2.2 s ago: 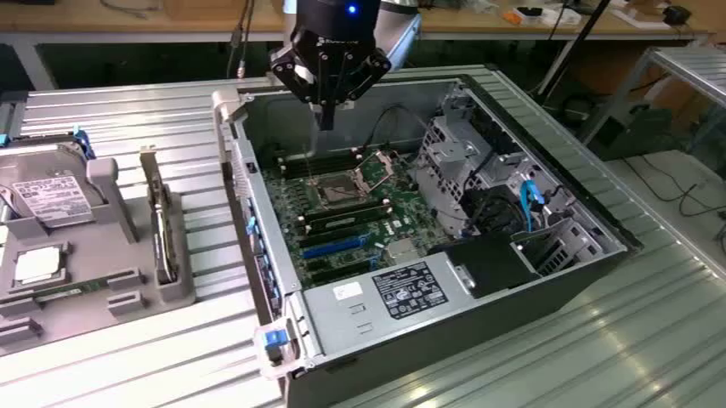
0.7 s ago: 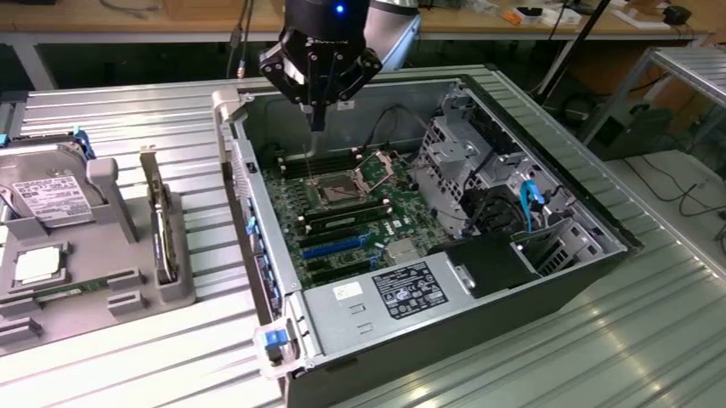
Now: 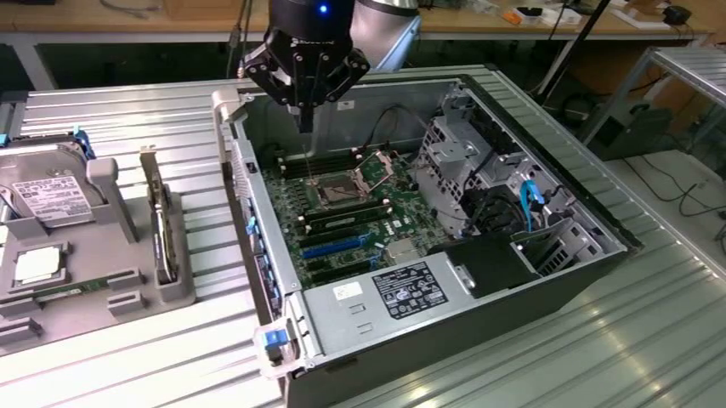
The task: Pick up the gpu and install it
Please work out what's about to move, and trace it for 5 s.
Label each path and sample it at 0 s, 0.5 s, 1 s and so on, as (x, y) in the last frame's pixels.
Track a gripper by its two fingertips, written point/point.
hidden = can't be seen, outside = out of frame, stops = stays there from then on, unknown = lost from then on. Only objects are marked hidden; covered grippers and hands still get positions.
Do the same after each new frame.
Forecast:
gripper: (301, 126)/(301, 126) (291, 127)/(290, 127) (272, 129)/(272, 129) (247, 132)/(246, 132) (227, 135)/(226, 135) (210, 137)/(209, 137) (183, 139)/(183, 139) (171, 134)/(170, 135) (148, 133)/(148, 133) (131, 133)/(131, 133) (123, 133)/(123, 133)

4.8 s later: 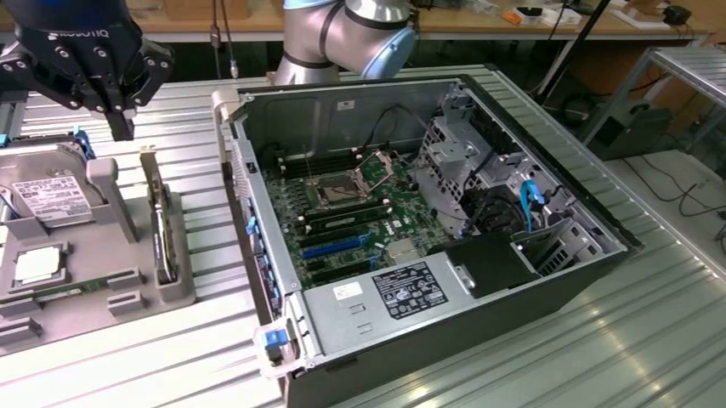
gripper: (125, 133)/(124, 133) (123, 133)/(123, 133) (124, 133)/(122, 133) (139, 131)/(106, 134) (144, 130)/(101, 133) (144, 130)/(101, 133) (144, 130)/(101, 133) (144, 131)/(101, 134) (146, 136)/(103, 139) (147, 141)/(106, 145) (148, 145)/(107, 148)

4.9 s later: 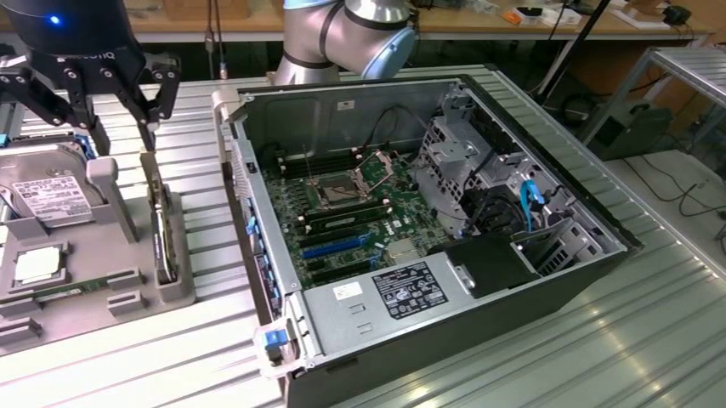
gripper: (148, 144)/(107, 148) (149, 148)/(108, 151) (150, 151)/(110, 155) (151, 154)/(111, 158) (152, 157)/(112, 161) (153, 160)/(114, 164) (154, 163)/(115, 167) (155, 165)/(116, 169) (156, 169)/(118, 173) (158, 175)/(120, 179) (163, 185)/(125, 189)

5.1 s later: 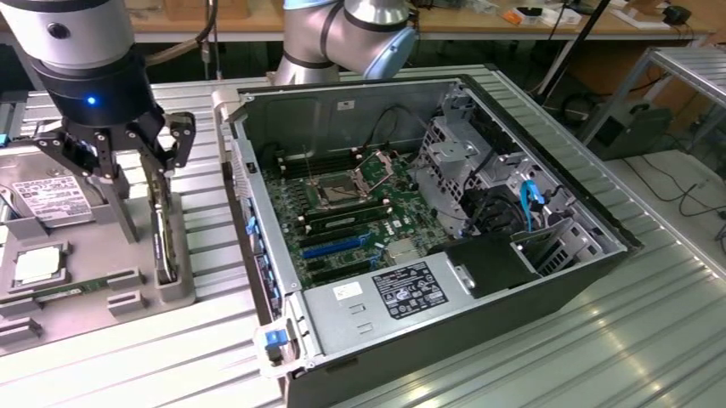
gripper: (164, 187)/(127, 192) (168, 197)/(132, 202) (171, 206)/(135, 211) (173, 212)/(138, 217) (176, 220)/(141, 224) (177, 225)/(143, 230) (176, 227)/(143, 232) (176, 229)/(142, 234) (176, 229)/(143, 234) (170, 231)/(150, 234) (168, 231)/(152, 234)

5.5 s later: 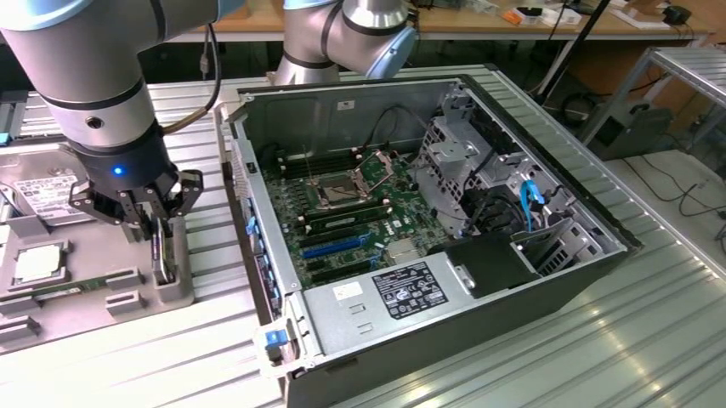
graphics card: (160, 231) (159, 231) (159, 231) (158, 230) (157, 229) (155, 226) (154, 224) (153, 221) (152, 218) (151, 215) (149, 211)
gripper: (167, 231)/(152, 233) (167, 231)/(152, 233) (167, 231)/(152, 233) (167, 230)/(151, 232) (165, 226)/(149, 228) (163, 222)/(148, 224) (161, 217)/(145, 220) (160, 215)/(145, 217) (159, 211)/(142, 213) (157, 207)/(141, 209) (156, 205)/(140, 207)

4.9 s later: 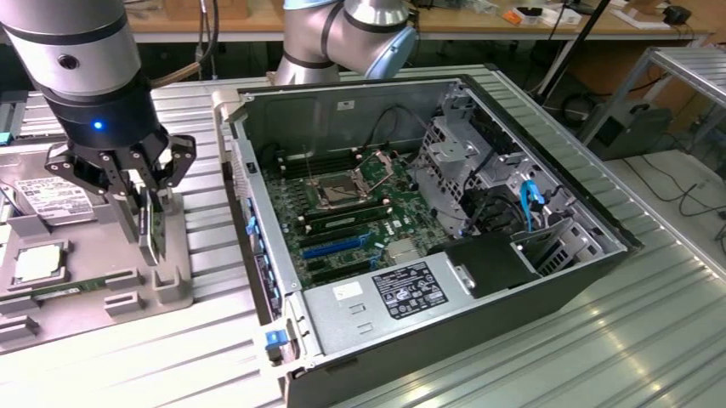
graphics card: (150, 212) (148, 208) (146, 205) (145, 201) (141, 192) (137, 179) (132, 167) (129, 156) (135, 153) (140, 150) (146, 147)
gripper: (156, 205)/(140, 207) (156, 205)/(140, 207) (156, 204)/(140, 206) (153, 195)/(136, 197) (150, 188)/(133, 190) (145, 174)/(127, 175) (139, 158)/(121, 160) (132, 136)/(112, 138) (128, 126)/(107, 127) (128, 125)/(108, 127) (140, 124)/(120, 126)

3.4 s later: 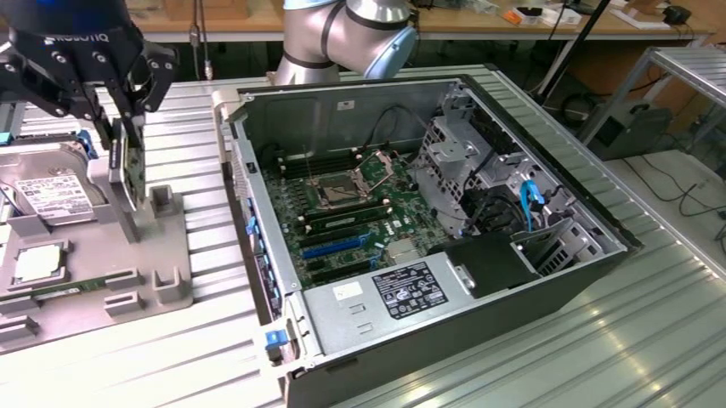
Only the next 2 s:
graphics card: (128, 156) (134, 154) (139, 151) (144, 148) (150, 145)
gripper: (133, 140)/(114, 142) (128, 126)/(108, 128) (128, 125)/(107, 127) (137, 124)/(117, 126) (151, 123)/(131, 124)

